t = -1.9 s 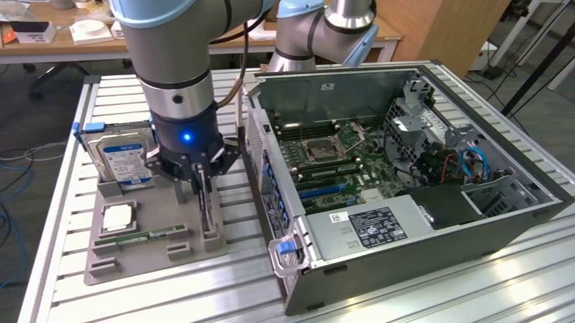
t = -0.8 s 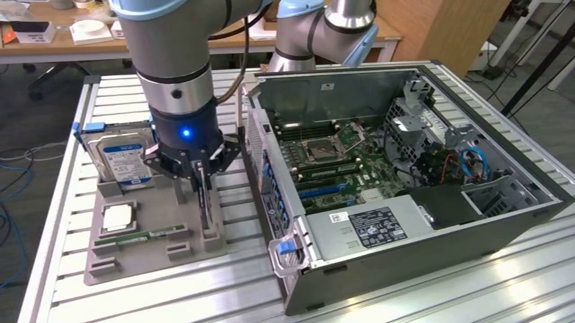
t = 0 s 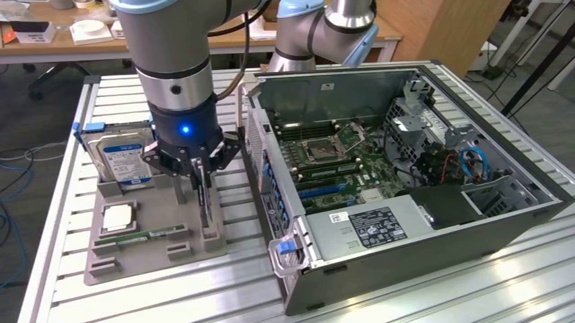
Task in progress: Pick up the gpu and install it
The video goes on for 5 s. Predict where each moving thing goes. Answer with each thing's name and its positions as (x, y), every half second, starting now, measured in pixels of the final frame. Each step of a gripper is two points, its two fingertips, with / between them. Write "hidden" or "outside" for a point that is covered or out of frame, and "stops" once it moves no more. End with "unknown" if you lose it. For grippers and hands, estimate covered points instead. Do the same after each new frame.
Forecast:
graphics card: (204, 196) (204, 196) (204, 195) (203, 194) (203, 193) (203, 192) (202, 190) (202, 188) (201, 187) stops
robot gripper: (196, 189)/(209, 188) (196, 189)/(209, 188) (196, 189)/(209, 187) (195, 187)/(209, 185) (195, 186)/(208, 184) (194, 184)/(208, 183) (194, 183)/(208, 181) (194, 182)/(208, 180) (193, 180)/(208, 178) stops

